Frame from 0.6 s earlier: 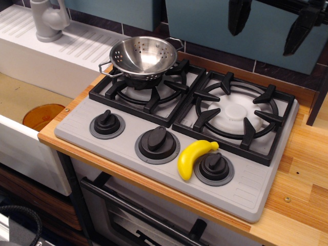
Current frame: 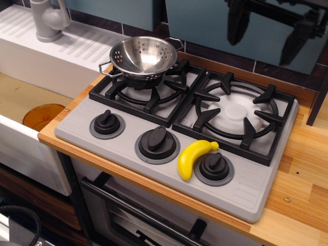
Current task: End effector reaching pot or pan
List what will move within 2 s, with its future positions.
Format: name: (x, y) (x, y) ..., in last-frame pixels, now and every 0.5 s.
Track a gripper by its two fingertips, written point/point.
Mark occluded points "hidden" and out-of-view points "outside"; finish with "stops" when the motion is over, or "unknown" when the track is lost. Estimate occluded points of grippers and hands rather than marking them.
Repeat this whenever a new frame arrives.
black robot gripper: (233, 45)/(283, 65) (196, 38)/(237, 56) (174, 53)/(210, 70) (162, 60)/(193, 78) (157, 58)/(186, 77)

